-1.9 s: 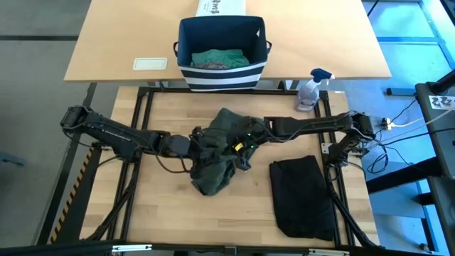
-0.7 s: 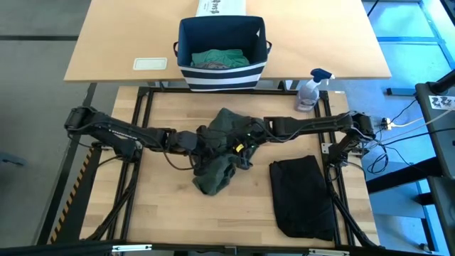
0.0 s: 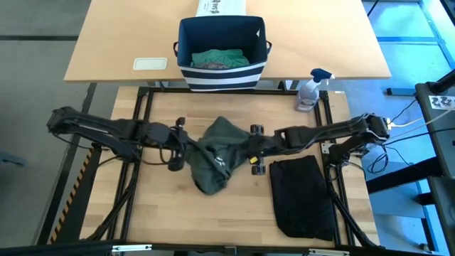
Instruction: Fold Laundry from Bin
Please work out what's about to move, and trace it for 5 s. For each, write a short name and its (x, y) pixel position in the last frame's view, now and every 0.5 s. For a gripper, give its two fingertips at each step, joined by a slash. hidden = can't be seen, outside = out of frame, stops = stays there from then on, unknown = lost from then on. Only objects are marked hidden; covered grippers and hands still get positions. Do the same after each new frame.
dark green button-up shirt: (218, 154) (215, 152) (216, 149) (217, 147) (217, 148) (216, 144) (222, 137) (216, 127) (221, 109) (223, 97) (223, 87)
robot's left gripper: (201, 147)/(201, 147) (200, 142)/(200, 142) (202, 132)/(202, 132) (203, 131)/(203, 131) (202, 134)/(202, 134) (190, 129)/(190, 129) (182, 117)/(182, 117) (175, 101)/(175, 101) (175, 72)/(175, 72) (178, 61)/(178, 61) (177, 29)/(177, 29)
robot's right gripper: (243, 156)/(243, 147) (236, 171)/(236, 162) (226, 170)/(228, 160) (222, 165)/(229, 152) (225, 158)/(225, 157) (248, 130)/(248, 129) (252, 117)/(252, 116) (255, 103)/(256, 102) (268, 77)/(268, 77) (267, 60)/(267, 60) (273, 36)/(274, 36)

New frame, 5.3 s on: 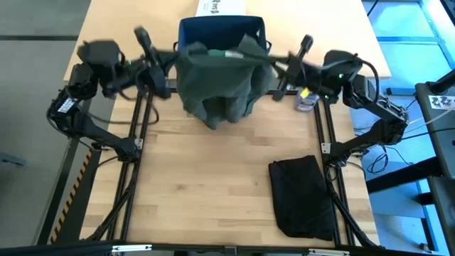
dark green button-up shirt: (223, 81) (219, 114) (215, 147) (214, 164) (214, 168) (211, 170) (205, 175) (204, 178) stops
robot's left gripper: (181, 51)/(181, 51) (188, 132)/(188, 132) (190, 190)/(190, 190) (182, 205)/(180, 210) (190, 197)/(189, 201) (176, 216)/(175, 220) (172, 205)/(171, 207) (191, 177)/(192, 179) (194, 174)/(194, 176) (191, 161)/(191, 162) (190, 126)/(190, 126)
robot's right gripper: (267, 54)/(268, 54) (252, 130)/(252, 129) (247, 179)/(247, 179) (247, 213)/(244, 204) (241, 190)/(241, 181) (244, 185)/(244, 181) (245, 192)/(245, 190) (243, 200)/(243, 198) (248, 223)/(247, 220) (230, 195)/(230, 192) (224, 166)/(224, 163)

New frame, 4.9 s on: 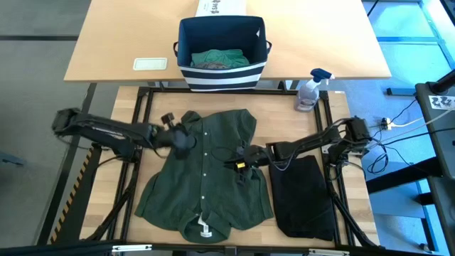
robot's left gripper: (188, 132)/(188, 132) (189, 116)/(189, 116) (189, 115)/(189, 115) (181, 105)/(181, 105) (181, 101)/(181, 101) (189, 117)/(189, 117) (185, 128)/(185, 128) (179, 121)/(179, 121) (172, 107)/(172, 107) (174, 116)/(174, 116) (172, 121)/(173, 122)
robot's right gripper: (224, 167)/(224, 164) (219, 169)/(219, 167) (219, 179)/(219, 176) (228, 187)/(228, 184) (235, 201)/(235, 198) (227, 177)/(227, 175) (248, 134)/(249, 132) (261, 129)/(262, 127) (267, 119)/(269, 118) (269, 117)/(270, 116) (264, 121)/(265, 120)

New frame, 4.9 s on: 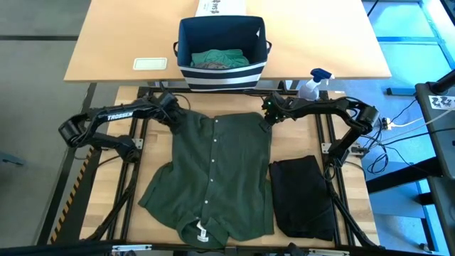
robot's left gripper: (176, 122)/(176, 122) (167, 119)/(172, 121) (170, 121)/(176, 123) (174, 123)/(174, 123) (183, 119)/(183, 119) (189, 94)/(189, 94) (171, 103)/(172, 105) (174, 102)/(178, 109) (177, 142)/(180, 148) (161, 168)/(164, 173) (146, 182)/(150, 187)
robot's right gripper: (265, 120)/(267, 119) (257, 121)/(258, 120) (255, 121)/(256, 120) (253, 120)/(254, 118) (253, 120)/(254, 118) (253, 121)/(254, 119) (252, 121)/(253, 119) (251, 122)/(252, 120) (243, 140)/(243, 138) (243, 159)/(243, 156) (249, 164)/(249, 161)

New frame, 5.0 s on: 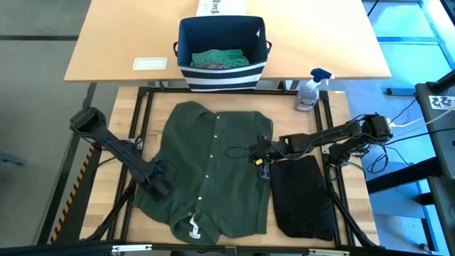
robot's left gripper: (146, 182)/(150, 187) (196, 192)/(196, 200) (206, 198)/(206, 206) (210, 200)/(210, 208) (214, 197)/(214, 205) (219, 195)/(219, 204) stops
robot's right gripper: (249, 164)/(249, 161) (255, 194)/(253, 191) (265, 215)/(261, 209) (271, 218)/(262, 208) (265, 214)/(259, 208) (254, 210)/(253, 209) (261, 218)/(258, 214) (267, 223)/(263, 219) (269, 225)/(264, 217) (267, 229)/(262, 221) (262, 221)/(257, 213)

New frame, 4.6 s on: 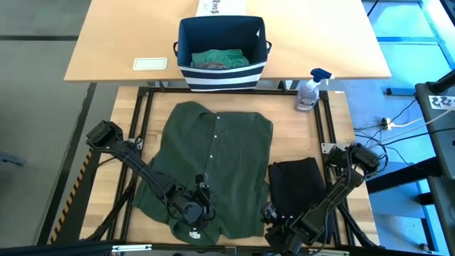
robot's right gripper: (267, 229)/(261, 221) (261, 220)/(256, 212) (262, 218)/(257, 210) (267, 222)/(262, 214) (262, 221)/(258, 215) (258, 214)/(258, 214) (267, 217)/(265, 214) (268, 214)/(259, 205) (261, 210)/(260, 208) (257, 210)/(257, 210) (243, 189)/(243, 189)

